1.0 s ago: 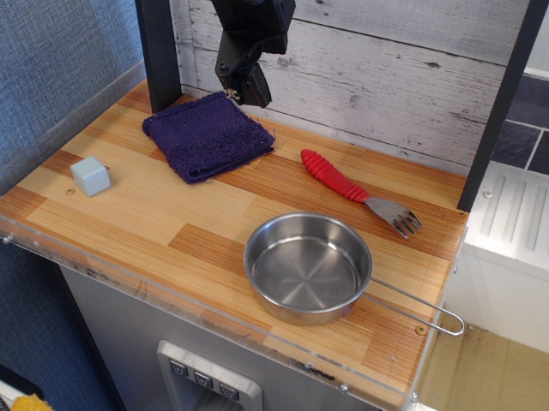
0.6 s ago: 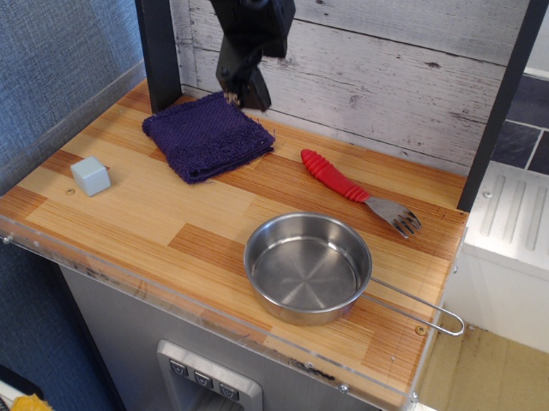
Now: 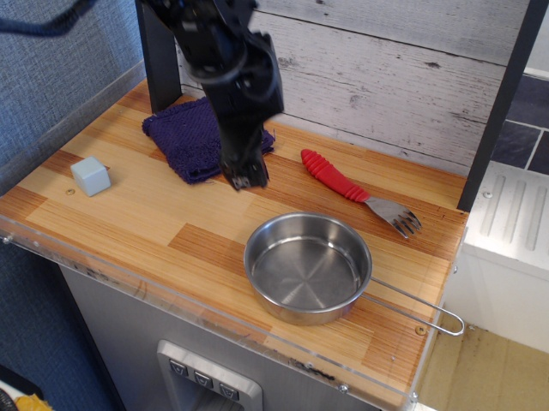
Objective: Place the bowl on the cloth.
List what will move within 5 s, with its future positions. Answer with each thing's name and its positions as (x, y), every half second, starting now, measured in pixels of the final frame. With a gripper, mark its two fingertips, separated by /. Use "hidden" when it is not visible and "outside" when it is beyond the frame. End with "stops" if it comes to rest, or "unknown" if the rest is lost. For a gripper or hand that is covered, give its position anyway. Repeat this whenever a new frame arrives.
steel pan with wire handle: (311, 269) (311, 269) (311, 269) (309, 267) (300, 252) (286, 231) (272, 209) (249, 137) (223, 104) (211, 105) (222, 118)
black robot gripper: (242, 188)/(259, 184) (277, 240)/(257, 197) (292, 259)/(260, 211) (277, 246)/(255, 217) (263, 224)/(256, 218) (253, 197)/(246, 190) (243, 170)/(237, 163) (216, 103)/(210, 97) (194, 74)/(188, 67) (185, 77)/(179, 70) (194, 92)/(187, 85)

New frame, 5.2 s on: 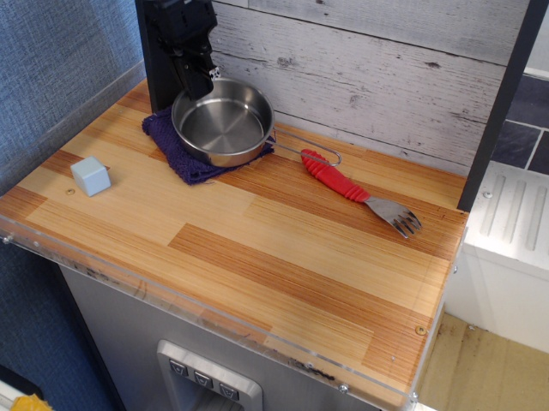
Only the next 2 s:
black robot gripper: (197, 98)/(190, 92) (203, 117)/(186, 107) (207, 125)/(175, 110) (208, 94)/(172, 71) (207, 66)/(172, 38)

